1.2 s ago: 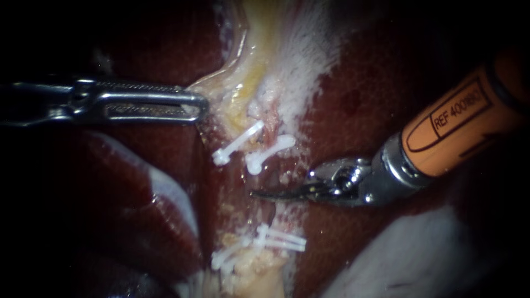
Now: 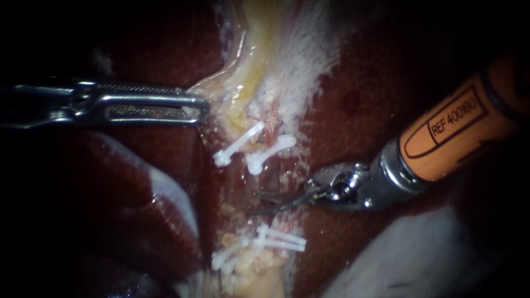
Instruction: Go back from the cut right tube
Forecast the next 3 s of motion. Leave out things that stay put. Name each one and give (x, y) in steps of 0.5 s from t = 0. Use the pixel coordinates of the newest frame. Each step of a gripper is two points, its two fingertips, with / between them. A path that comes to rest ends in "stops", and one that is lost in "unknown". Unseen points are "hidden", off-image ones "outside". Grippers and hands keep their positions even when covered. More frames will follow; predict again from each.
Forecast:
white surgical clip: (237, 145) (236, 145) (234, 146) (235, 146) (242, 150) (253, 155) (261, 158)
white surgical clip: (269, 153) (269, 154) (268, 154) (269, 154) (274, 153) (279, 153) (282, 153)
left gripper: (208, 110)/(205, 103) (206, 111)/(202, 104) (203, 113)/(200, 105) (203, 112)/(200, 105) (213, 119)/(209, 112) (224, 130)/(221, 123) (232, 140)/(229, 132)
right gripper: (255, 194)/(247, 214) (282, 182)/(282, 210) (316, 167)/(325, 205) (326, 157)/(339, 199) (327, 161)/(340, 204) (325, 166)/(338, 208) (325, 166)/(337, 208)

